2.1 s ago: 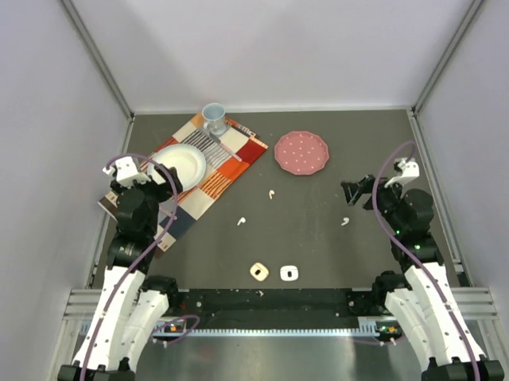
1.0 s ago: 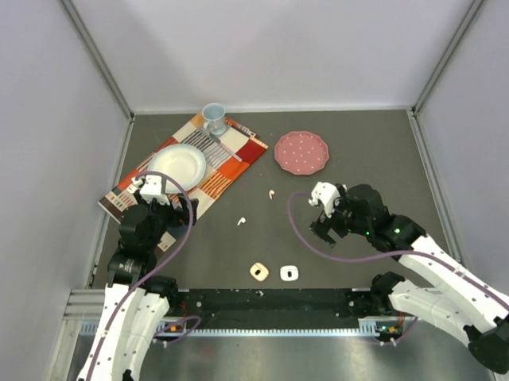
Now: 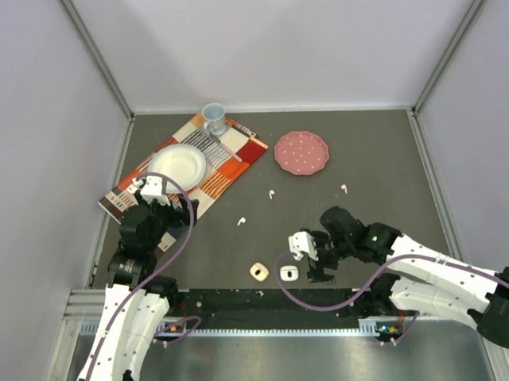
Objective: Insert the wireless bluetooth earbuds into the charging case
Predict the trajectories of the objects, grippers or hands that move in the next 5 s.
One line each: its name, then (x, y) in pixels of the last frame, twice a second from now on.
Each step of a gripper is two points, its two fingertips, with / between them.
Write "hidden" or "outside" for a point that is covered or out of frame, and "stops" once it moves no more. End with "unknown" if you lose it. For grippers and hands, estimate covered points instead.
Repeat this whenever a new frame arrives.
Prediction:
robot's right gripper: (310, 281)/(305, 252) (294, 276)/(292, 253) (295, 280)/(292, 257) (293, 279)/(289, 257) (292, 279)/(289, 260) (293, 278)/(289, 261) (291, 275)/(289, 263) (289, 274)/(285, 256) (285, 277)/(282, 260) (285, 273)/(283, 258) (283, 271)/(282, 259)

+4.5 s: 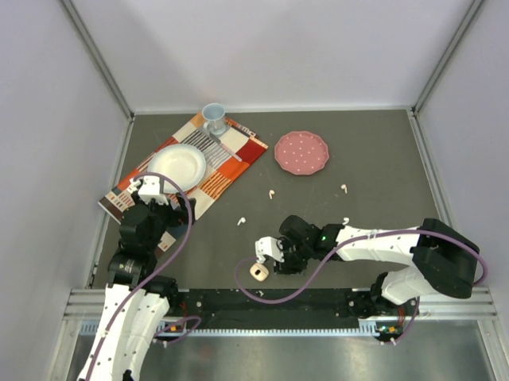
white charging case: hidden hidden hidden (270, 221) (267, 219) (265, 217) (264, 216) (263, 215) (253, 209) (243, 203) (243, 202)
robot's left gripper: (165, 199)/(193, 199) (166, 199)/(194, 199) (189, 202)/(212, 206) (221, 206)/(234, 213) (248, 217)/(260, 226) (256, 216)/(264, 223) (261, 218)/(265, 222) (260, 218)/(262, 220) (240, 203)/(243, 206) stops
robot's right gripper: (285, 273)/(283, 258) (283, 271)/(282, 259) (275, 251)/(276, 238) (270, 227)/(275, 214) (264, 225)/(270, 212) (263, 226)/(268, 213) (262, 227)/(267, 214) (260, 231)/(272, 203) (275, 200)/(298, 184) (262, 200)/(271, 207) (251, 193)/(253, 208)

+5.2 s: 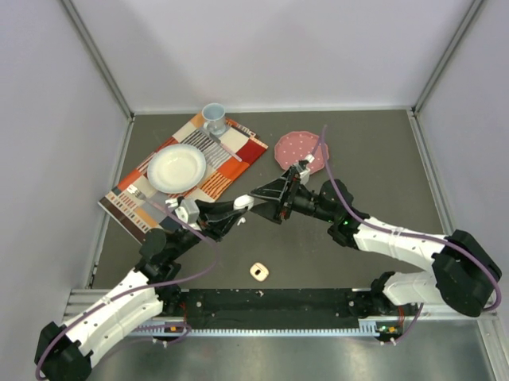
robot's right gripper: (249, 193)/(251, 208) (246, 196)/(247, 208) (245, 198)/(245, 206) (245, 198)/(246, 206) (244, 200)/(246, 207) (244, 200)/(245, 207) (244, 200)/(245, 207) (243, 200)/(245, 207) (243, 200)/(244, 207) (242, 198)/(246, 211) (258, 191)/(271, 180)

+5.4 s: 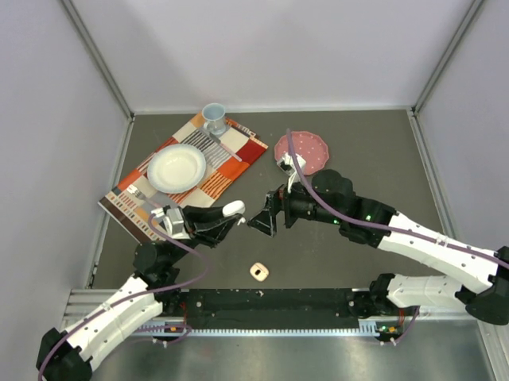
robot's left gripper: (237, 206)/(240, 213) (242, 211)/(245, 219) (243, 211)/(246, 218) (243, 217)/(246, 225) (238, 214)/(241, 222) stops
robot's right gripper: (247, 222)/(265, 205) (243, 214)/(262, 198) (243, 213)/(263, 197) (240, 201)/(261, 186) (263, 175)/(288, 164) (338, 169)/(365, 179) (350, 201)/(372, 220) (350, 207)/(365, 224) (346, 211)/(357, 222) (344, 216)/(355, 226) (346, 218)/(354, 226)

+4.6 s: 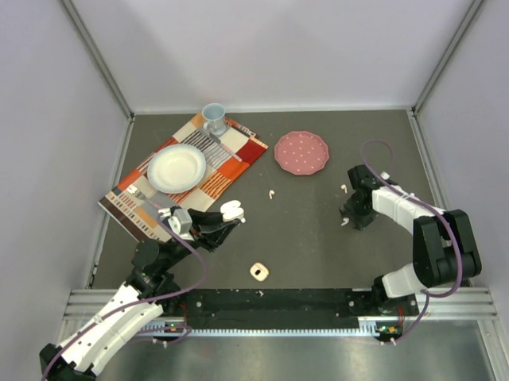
white earbud: (345, 221) (345, 222) (346, 223) (346, 223) (344, 222) hidden hidden (263, 197) (257, 201) (243, 206) (234, 210)
robot's right gripper: (345, 217)/(354, 226) (345, 218)/(354, 226) (345, 219)/(352, 225) (346, 220)/(350, 223) (343, 217)/(345, 219) (322, 188)/(325, 188) (293, 187)/(297, 186) (267, 194)/(270, 191) (254, 203)/(257, 200) (240, 208)/(243, 204) (231, 212)/(234, 209)

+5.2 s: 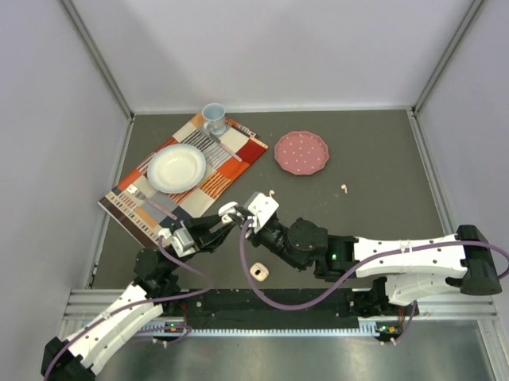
white charging case: (229, 212) (227, 213) (227, 212) (226, 212) (225, 212) (226, 211) (227, 210) (226, 209) (221, 207) (211, 203) (198, 197)
white earbud: (232, 211) (231, 209) (230, 209) (230, 208) (230, 208) (230, 208) (229, 211) (228, 211) (223, 208) (213, 204) (201, 199)
robot's left gripper: (233, 211)/(238, 219) (232, 213)/(236, 220) (231, 212)/(236, 219) (231, 212)/(235, 219) (230, 211)/(235, 219) (230, 211)/(235, 218) (230, 210)/(235, 217) (230, 210)/(235, 216) (226, 208)/(232, 214) (214, 203)/(220, 209) (201, 198)/(208, 202)
robot's right gripper: (230, 212)/(233, 208) (230, 208)/(233, 205) (228, 208)/(231, 205) (229, 206)/(232, 203) (230, 206)/(233, 202) (230, 207)/(233, 204) (230, 210)/(233, 207) (221, 222)/(242, 198) (262, 168)/(291, 155) (273, 181)/(294, 192) (245, 193)/(260, 206)

